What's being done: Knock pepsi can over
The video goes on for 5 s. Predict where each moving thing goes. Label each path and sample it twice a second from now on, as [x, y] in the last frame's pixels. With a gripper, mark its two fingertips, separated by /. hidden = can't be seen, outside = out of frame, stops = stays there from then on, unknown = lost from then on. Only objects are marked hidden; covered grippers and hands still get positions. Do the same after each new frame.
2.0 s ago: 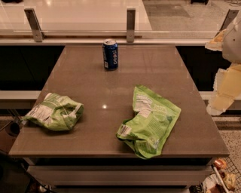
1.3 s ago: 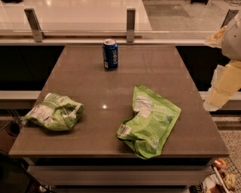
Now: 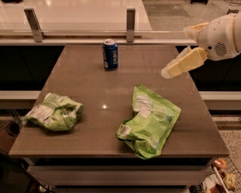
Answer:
robot gripper with tan fingers: [163, 75]/[185, 29] [144, 71]/[173, 30] [139, 68]/[168, 29] [129, 63]/[160, 29] [120, 62]/[151, 32] [113, 62]/[144, 36] [108, 61]/[139, 37] [105, 60]/[134, 36] [100, 59]/[128, 37] [97, 58]/[121, 39] [97, 55]/[110, 44]

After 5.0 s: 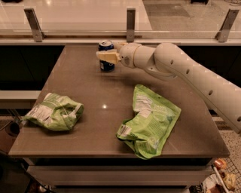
blue pepsi can: [107, 56] [105, 56] [104, 57] [107, 55] [112, 53] [118, 52] [121, 55] [121, 57] [117, 60] [109, 62] [104, 64]
robot gripper with tan fingers: [97, 55]/[110, 44] [97, 54]/[109, 45] [96, 54]/[107, 46] [99, 52]/[109, 44] [103, 50]/[112, 42] [108, 51]/[115, 42] [111, 55]/[117, 46] [111, 59]/[117, 50] [106, 63]/[112, 54] [98, 68]/[105, 58] [93, 70]/[100, 60]

